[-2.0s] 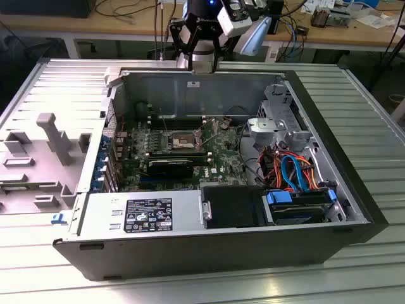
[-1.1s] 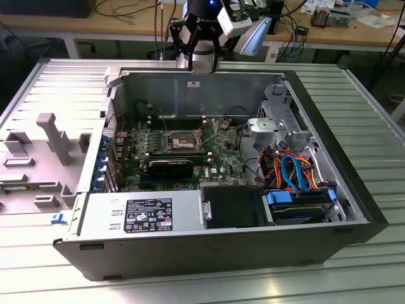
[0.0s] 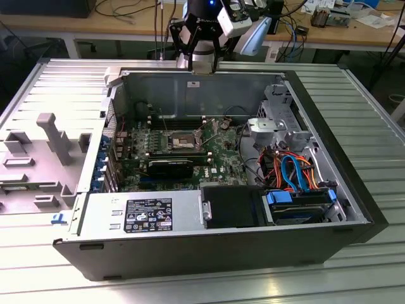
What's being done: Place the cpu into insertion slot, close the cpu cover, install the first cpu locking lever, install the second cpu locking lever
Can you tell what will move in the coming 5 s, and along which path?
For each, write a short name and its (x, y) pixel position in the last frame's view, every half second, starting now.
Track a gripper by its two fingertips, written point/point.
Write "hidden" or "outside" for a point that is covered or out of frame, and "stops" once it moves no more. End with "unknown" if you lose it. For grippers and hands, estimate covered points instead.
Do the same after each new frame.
silver CPU chip: (202, 68) (202, 68) (202, 69) (202, 70) (202, 71) (202, 72) (202, 73) (202, 74) (201, 75) (201, 76) (201, 79)
gripper: (212, 70)/(192, 69) (212, 71)/(192, 70) (212, 72)/(192, 71) (211, 72)/(192, 72) (211, 73)/(191, 73) (211, 74)/(191, 73) (211, 76)/(191, 75) (211, 76)/(191, 76) (211, 77)/(191, 76) (211, 78)/(191, 78) (211, 81)/(191, 80)

